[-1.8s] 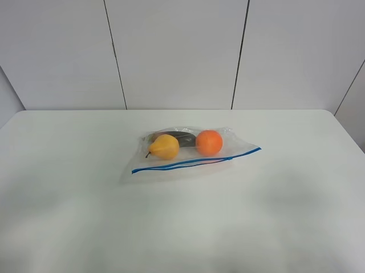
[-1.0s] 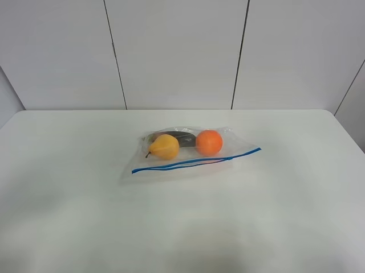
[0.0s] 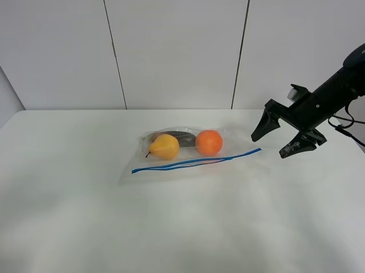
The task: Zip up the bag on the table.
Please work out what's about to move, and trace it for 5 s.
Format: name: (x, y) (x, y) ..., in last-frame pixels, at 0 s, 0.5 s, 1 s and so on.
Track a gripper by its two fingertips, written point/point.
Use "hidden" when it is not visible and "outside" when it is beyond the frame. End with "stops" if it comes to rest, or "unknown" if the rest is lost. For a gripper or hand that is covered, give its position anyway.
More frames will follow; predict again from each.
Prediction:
clear zip bag of produce with blue zipper: (188, 150) (188, 150) (188, 150) (188, 150) (188, 150) (185, 150) (175, 150) stops
right gripper: (253, 140)/(281, 156) (249, 145)/(267, 157) (246, 149)/(254, 157) (246, 150)/(250, 156) (247, 152)/(249, 155) (240, 146)/(242, 149) (221, 148)/(224, 152) stops

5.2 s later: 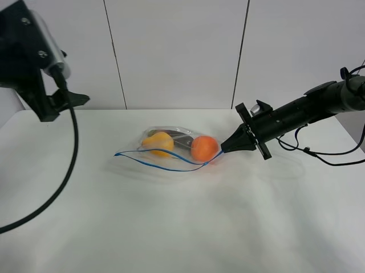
clear zip bag of produce with blue zipper: (175, 150) (175, 150) (175, 150) (175, 150) (175, 150) (174, 150) (174, 149) (174, 149) (173, 147) (172, 141) (174, 139)
left gripper: (90, 98)/(66, 55) (175, 148)/(156, 112) (212, 185)/(192, 140) (210, 179)/(196, 148) (209, 168)/(201, 154) (205, 164)/(203, 160) (202, 162)/(201, 159) (202, 162)/(201, 160) (198, 160)/(196, 158) (173, 151)/(172, 149) (144, 145)/(143, 143)

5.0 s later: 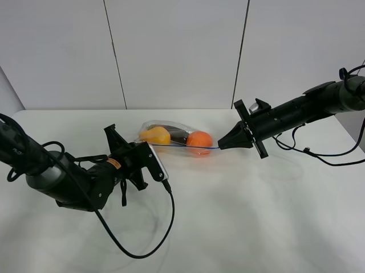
left gripper: (145, 146)/(144, 143) (131, 140)/(130, 138) (125, 140)/(124, 138) (125, 140)/(124, 138) (112, 143)/(111, 138) (99, 147)/(98, 138) (87, 151)/(81, 141) (76, 159)/(43, 161) (46, 179)/(8, 182) (3, 240)/(0, 244) outside

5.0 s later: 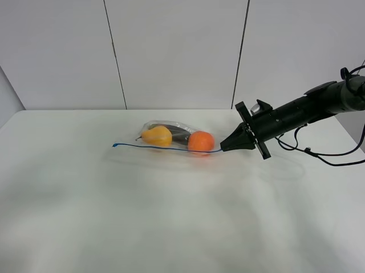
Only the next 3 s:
right gripper: (221, 147)/(222, 151) (220, 145)/(224, 152) (238, 128)/(263, 140) (281, 125)/(316, 123) (309, 157)/(345, 155) (344, 208)/(358, 207) (362, 234)/(364, 234)

